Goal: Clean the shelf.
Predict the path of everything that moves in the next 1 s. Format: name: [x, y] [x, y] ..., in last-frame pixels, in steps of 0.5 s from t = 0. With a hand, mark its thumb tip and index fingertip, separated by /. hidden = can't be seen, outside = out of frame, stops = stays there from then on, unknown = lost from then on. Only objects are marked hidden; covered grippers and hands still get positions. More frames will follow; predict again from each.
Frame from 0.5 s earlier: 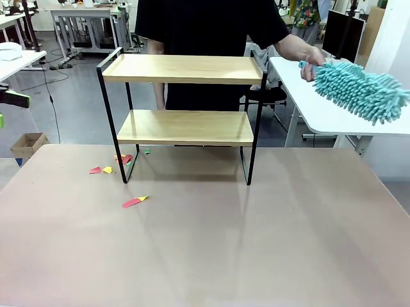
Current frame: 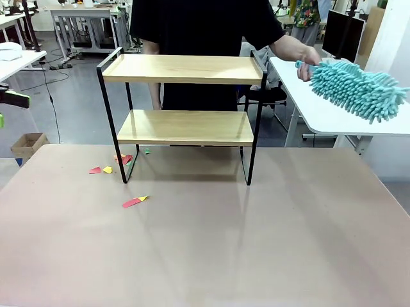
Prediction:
turquoise microfiber duster: [354, 89] [352, 90] [329, 97]
hand on the right: [319, 65]/[309, 78] [317, 67]/[306, 81] [307, 73]/[297, 86]

